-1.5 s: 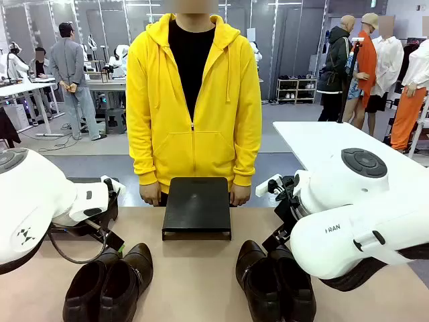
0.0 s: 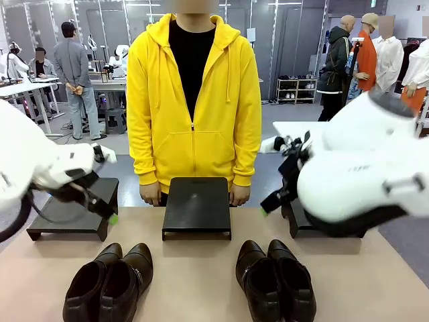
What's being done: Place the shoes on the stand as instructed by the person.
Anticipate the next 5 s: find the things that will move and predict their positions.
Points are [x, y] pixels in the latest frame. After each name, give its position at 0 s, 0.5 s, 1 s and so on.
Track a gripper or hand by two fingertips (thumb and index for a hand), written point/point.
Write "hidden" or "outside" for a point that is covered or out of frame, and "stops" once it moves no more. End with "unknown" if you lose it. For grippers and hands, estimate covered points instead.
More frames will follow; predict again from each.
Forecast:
hand on the left: [160, 201]/[156, 206] [160, 201]/[156, 206] [160, 201]/[156, 206] [162, 200]/[158, 206] [165, 199]/[161, 205] [170, 194]/[168, 200] [103, 80]/[101, 75] [121, 167]/[107, 183] [109, 167]/[96, 184] [105, 162]/[91, 177] [110, 156]/[96, 170]
hand on the right: [231, 201]/[235, 206] [231, 201]/[234, 206] [231, 201]/[234, 206] [232, 200]/[236, 206] [236, 200]/[239, 206] [246, 200]/[249, 205] [230, 202]/[233, 207] [228, 201]/[229, 205] [228, 201]/[230, 205] [229, 202]/[231, 207] [243, 201]/[246, 206]
robot's left gripper: [117, 224]/[97, 210] [66, 182]/[59, 185] outside outside outside outside outside outside outside outside outside
robot's right gripper: [288, 201]/[263, 213] [321, 188]/[306, 180] [409, 196]/[414, 168] outside outside stops

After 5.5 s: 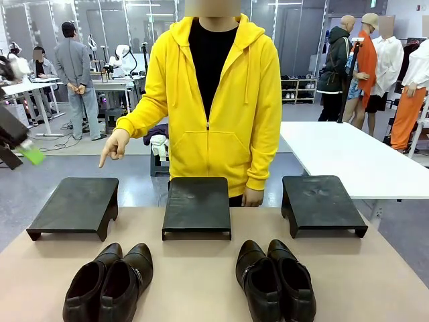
pair of black leather shoes: [108, 286] [108, 286] [108, 286] [108, 286] [108, 286] [108, 286] [108, 286] [107, 286] [100, 279] [76, 239] [69, 229]
robot's left gripper: [40, 163]/[21, 166] [78, 208]/[46, 204] [95, 247]/[59, 246] [114, 262]/[77, 264] [123, 274]/[87, 275] [124, 289]/[92, 289] [118, 299]/[96, 299] [106, 304]/[101, 304] [98, 291]/[94, 291] [72, 246]/[69, 246] [66, 241]/[63, 241]

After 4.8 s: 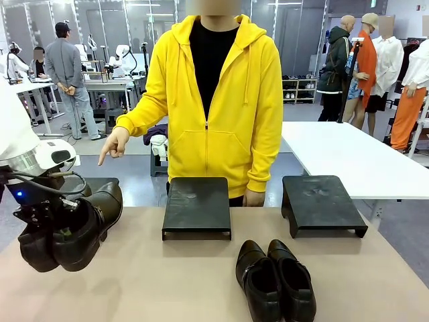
pair of black leather shoes: [70, 227] [68, 231] [64, 216] [59, 200] [64, 192] [70, 189] [73, 191] [74, 196] stops
hand on the left: [114, 152]/[99, 165] [115, 151]/[100, 164] [114, 148]/[99, 161] [114, 146]/[99, 158] [113, 141]/[97, 152] [113, 139]/[96, 150] [113, 142]/[96, 153] [113, 144]/[96, 154] [131, 156]/[119, 164] [149, 169]/[141, 174] [164, 185]/[159, 189]
robot's left gripper: [67, 239]/[64, 239] [66, 243]/[62, 244] [59, 232]/[56, 232] [48, 210]/[45, 210] [61, 200]/[58, 199] [66, 200]/[64, 200] [69, 203]/[67, 203] [76, 203]/[58, 201] [75, 196]/[52, 195] [74, 193]/[46, 192] [74, 193]/[46, 192]

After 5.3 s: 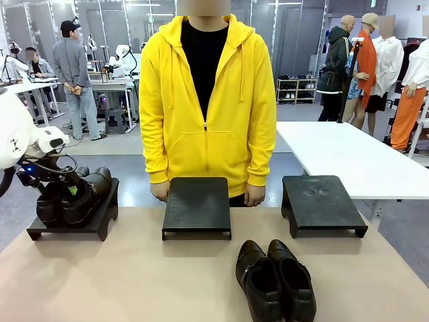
hand on the left: [169, 197]/[166, 202] [168, 199]/[165, 204] [168, 201]/[165, 206] [167, 200]/[164, 206] [167, 200]/[164, 206] [166, 199]/[163, 205] [163, 197]/[159, 201] [147, 153]/[146, 158] [150, 125]/[155, 138] [171, 159]/[176, 178] [171, 157]/[175, 176]
hand on the right: [245, 201]/[249, 207] [244, 199]/[247, 205] [242, 200]/[245, 205] [241, 201]/[244, 206] [240, 201]/[244, 207] [239, 202]/[242, 207] [236, 202]/[239, 207] [231, 201]/[234, 206] stops
robot's left gripper: [74, 193]/[46, 192] [74, 193]/[46, 192] [53, 171]/[23, 176] outside outside outside stops

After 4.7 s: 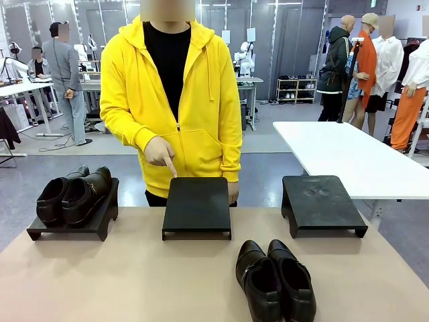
hand on the left: [170, 158]/[176, 178] [171, 156]/[175, 175] [172, 154]/[175, 173] [174, 154]/[177, 172] [174, 154]/[178, 173] [176, 154]/[179, 173] [176, 154]/[180, 173] stops
hand on the right: [228, 199]/[229, 204] [232, 199]/[234, 205] [234, 199]/[237, 205] [234, 200]/[237, 206] [235, 201]/[238, 206] [236, 201]/[240, 206] [237, 201]/[241, 207] stops
robot's right gripper: outside outside [404, 168]/[389, 143] [346, 187]/[316, 178] [319, 233]/[283, 233] [304, 253]/[268, 254] [299, 272]/[263, 275] [285, 295]/[263, 297] [280, 297]/[269, 299] [278, 295]/[275, 296] [279, 296]/[276, 296]

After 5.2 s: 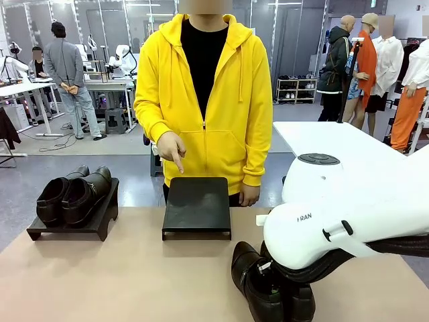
pair of black leather shoes: [274, 284] [275, 278] [259, 234] [232, 200] [212, 187] [203, 185] [198, 189] [197, 192] stops
hand on the left: [180, 154]/[182, 173] [182, 152]/[183, 171] [183, 150]/[183, 169] [183, 147]/[182, 165] [177, 143]/[176, 160] [170, 143]/[171, 160] [169, 144]/[171, 161] [168, 145]/[171, 163] [168, 146]/[171, 164] [163, 170]/[158, 176] [157, 188]/[153, 194]
hand on the right: [241, 201]/[244, 206] [243, 201]/[246, 206] [248, 197]/[251, 203] [252, 195]/[255, 200] [243, 196]/[247, 202] [232, 195]/[235, 201] stops
robot's right gripper: [279, 296]/[276, 296] [280, 288]/[277, 288] [265, 240]/[262, 240] [234, 202]/[231, 202] [214, 192]/[211, 192] [203, 194]/[200, 194] [194, 196]/[192, 195] [196, 198]/[194, 198] [201, 202]/[188, 201] [204, 199]/[184, 198] [208, 195]/[181, 192]

